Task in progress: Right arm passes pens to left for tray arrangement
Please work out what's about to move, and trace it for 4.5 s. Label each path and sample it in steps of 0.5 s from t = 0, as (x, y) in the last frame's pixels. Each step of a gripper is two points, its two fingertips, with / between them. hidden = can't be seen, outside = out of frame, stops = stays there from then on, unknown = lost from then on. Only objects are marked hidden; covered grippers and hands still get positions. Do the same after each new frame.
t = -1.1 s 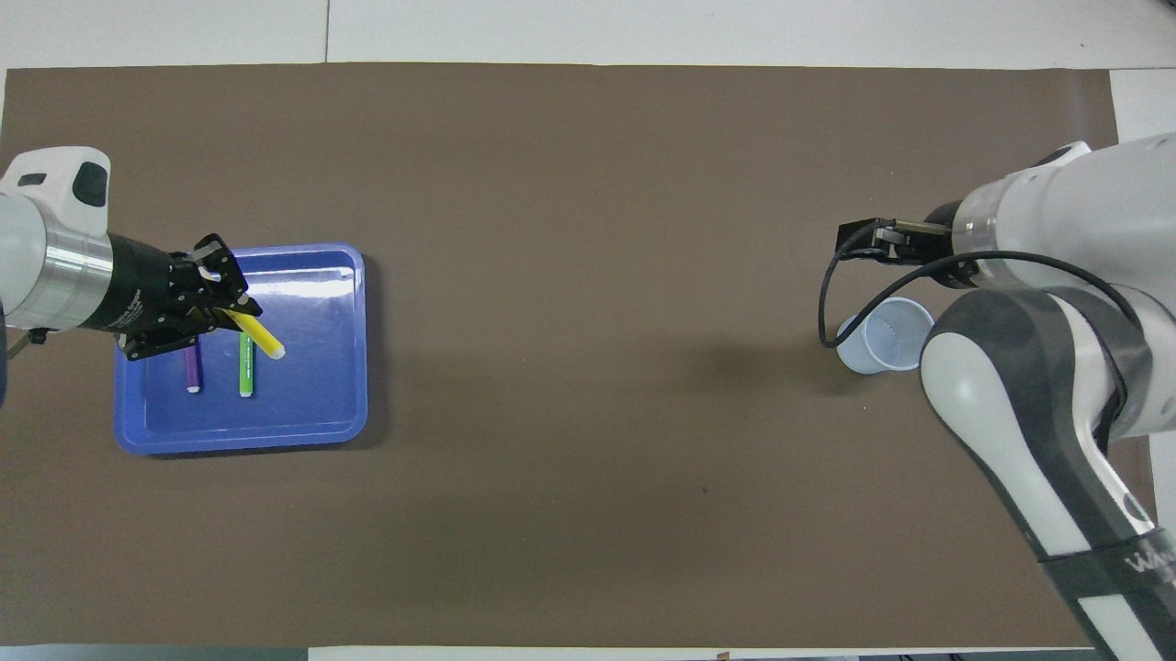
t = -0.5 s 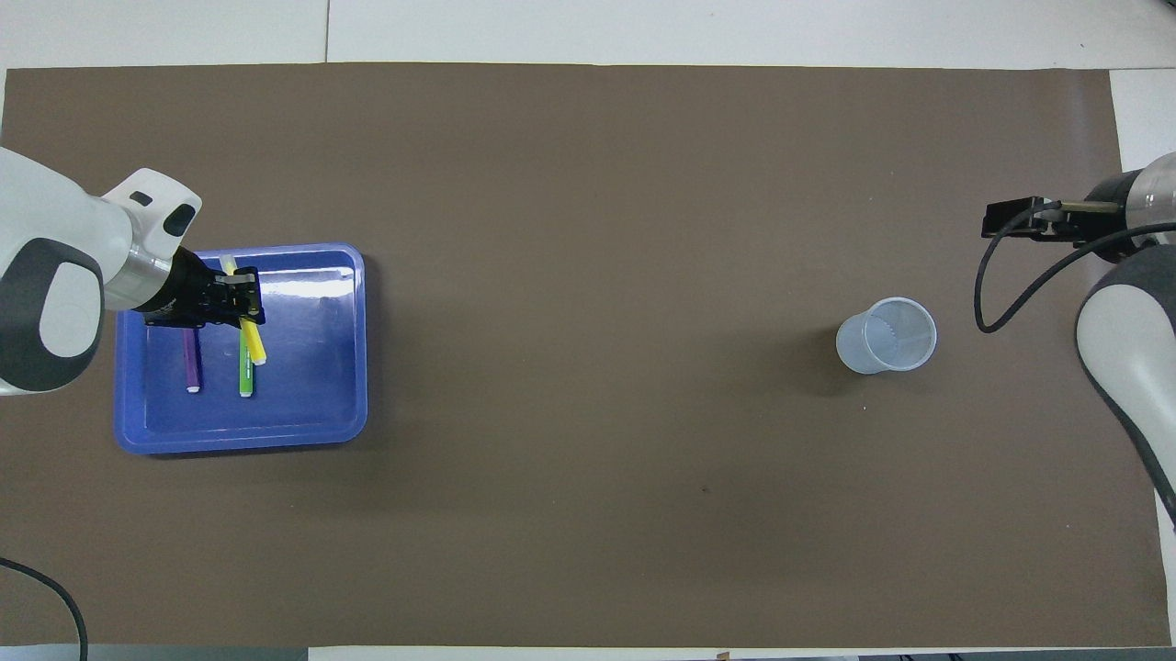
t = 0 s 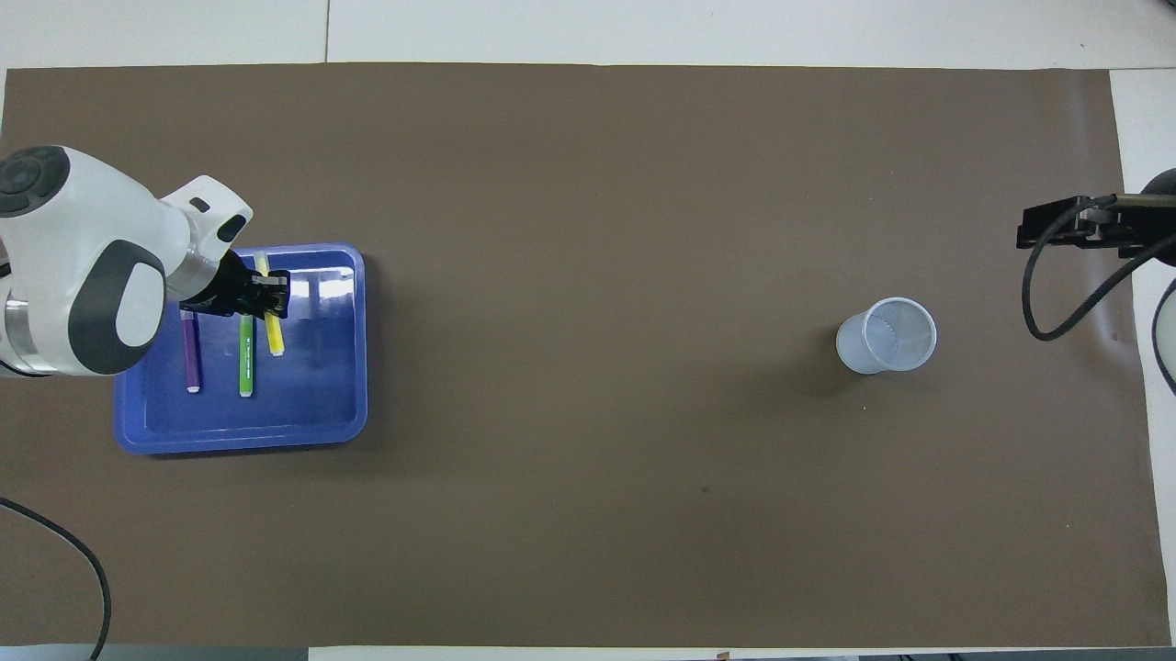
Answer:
yellow pen: (270, 307) (288, 312) (282, 332) stops
robot's left gripper: (294, 311)/(282, 313) (295, 330)/(283, 331) (290, 335)/(278, 336) (310, 331)/(252, 337) (309, 325)/(245, 332) (289, 295)/(221, 303) (280, 280)/(208, 289) (294, 287)/(218, 295) (242, 313)/(143, 323) (226, 331)/(131, 348)
robot's right gripper: (1127, 253)/(1029, 245) (1103, 264)/(1003, 259) (1090, 267)/(990, 263) (1117, 277)/(1013, 271) stops

